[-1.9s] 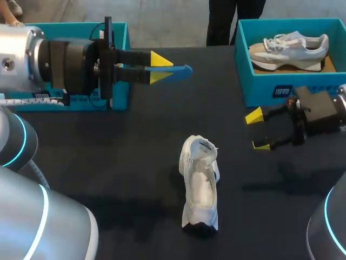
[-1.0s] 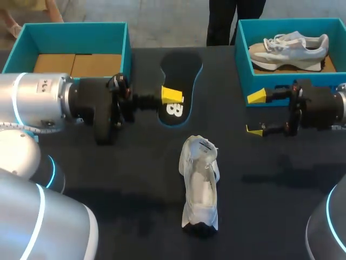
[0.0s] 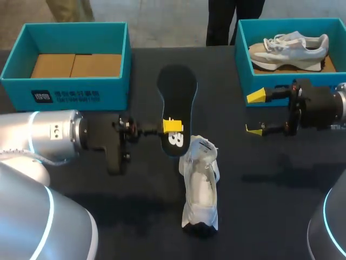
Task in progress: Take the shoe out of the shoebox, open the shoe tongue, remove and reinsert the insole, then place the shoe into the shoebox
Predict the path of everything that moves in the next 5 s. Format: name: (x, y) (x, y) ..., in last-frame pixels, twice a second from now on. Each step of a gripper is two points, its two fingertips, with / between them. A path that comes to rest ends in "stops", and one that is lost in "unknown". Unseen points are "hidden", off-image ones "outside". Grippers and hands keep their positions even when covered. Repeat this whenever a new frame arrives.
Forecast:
black and blue insole: (177, 109) (181, 115) (185, 115) (185, 114) (185, 114) (185, 115) (185, 115) (185, 115) (184, 114) (187, 119) (187, 125)
robot's left gripper: (181, 127)/(181, 127) (184, 132)/(184, 132) (190, 129)/(190, 130) (190, 129)/(190, 129) (190, 129)/(190, 129) (190, 129)/(190, 129) (190, 129)/(190, 129) (189, 129)/(189, 129) (189, 128)/(189, 129) (177, 117)/(175, 125) (154, 111)/(149, 123)
robot's right gripper: (247, 102)/(246, 127) (247, 102)/(246, 127) (243, 99)/(242, 124) (223, 90)/(223, 115) (208, 94)/(210, 118) (195, 104)/(197, 119) (187, 107)/(189, 116) (186, 108)/(186, 112) (185, 111)/(185, 112) (190, 118)/(190, 118) (190, 127)/(190, 127)

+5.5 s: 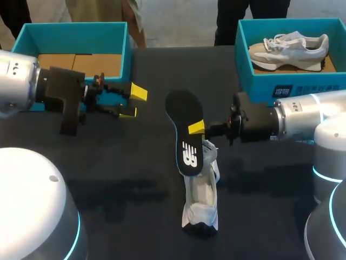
robot's left gripper: (145, 96)/(136, 112) (155, 82)/(139, 103) (164, 73)/(140, 96) (175, 66)/(144, 85) (187, 66)/(150, 79) (198, 66)/(160, 73) (200, 65)/(161, 69) (185, 65)/(148, 77) (163, 65)/(132, 85) (151, 72)/(127, 96) (139, 77)/(127, 102)

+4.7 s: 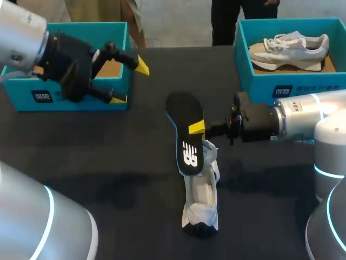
black and blue insole: (187, 132) (187, 132) (186, 131) (184, 131) (180, 135) (179, 135) (178, 135) (178, 135) (178, 135) (173, 139) (166, 154)
robot's left gripper: (146, 73)/(127, 98) (137, 82)/(130, 108) (133, 84)/(135, 109) (146, 92)/(148, 119) (161, 98)/(162, 120) (170, 107)/(170, 118) (177, 110)/(176, 120) (178, 115)/(178, 118) (180, 116)/(180, 117) (177, 118)/(177, 120) (172, 134)/(172, 136)
robot's right gripper: (189, 132)/(189, 132) (189, 132)/(189, 132) (189, 132)/(189, 132) (186, 132)/(186, 133) (182, 136)/(182, 137) (179, 136)/(179, 136) (178, 136)/(178, 136) (179, 137)/(179, 137) (178, 137)/(178, 139) (187, 132)/(187, 149) (211, 138)/(212, 156)

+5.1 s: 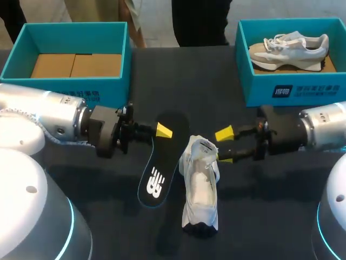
black and blue insole: (165, 158) (161, 168) (160, 175) (158, 183) (158, 192) (158, 204) (163, 209) (168, 211) (174, 208) (177, 205) (178, 205)
robot's left gripper: (171, 136)/(171, 138) (169, 145)/(168, 146) (170, 154)/(169, 156) (170, 164)/(170, 166) (172, 165)/(171, 167) (175, 182)/(175, 184) (181, 190)/(181, 192) (184, 191)/(184, 193) (191, 191)/(191, 194) (194, 192)/(194, 194) (193, 194)/(193, 196)
robot's right gripper: (216, 140)/(217, 157) (238, 141)/(237, 158) (244, 153)/(243, 160) (262, 162)/(260, 159) (262, 171)/(260, 163) (271, 187)/(266, 171) (275, 198)/(270, 177) (266, 203)/(264, 178) (257, 210)/(258, 183) (249, 216)/(251, 189) (243, 216)/(244, 188)

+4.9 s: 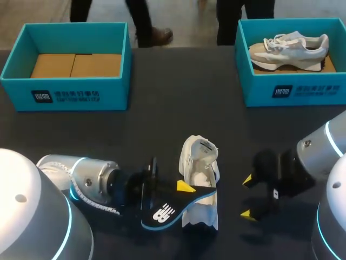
black and blue insole: (178, 205) (177, 204) (179, 202) (180, 202) (182, 203) (183, 203) (184, 204) (187, 205) (189, 201) (191, 199) (193, 197)
robot's right gripper: (244, 216)/(246, 188) (239, 218)/(241, 189) (236, 216)/(238, 188) stops

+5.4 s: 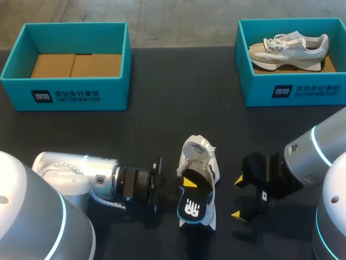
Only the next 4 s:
black and blue insole: (195, 196) (197, 198) (198, 200) (200, 201) (201, 200) (202, 199) (204, 194) (200, 190) (198, 186)
robot's left gripper: (196, 187)/(196, 189) (197, 186)/(196, 190) (199, 185)/(198, 192) (201, 185)/(199, 193) (203, 186)/(201, 194) (207, 189)/(204, 196) (210, 192)/(210, 194) (206, 192)/(206, 194) (204, 188)/(203, 190)

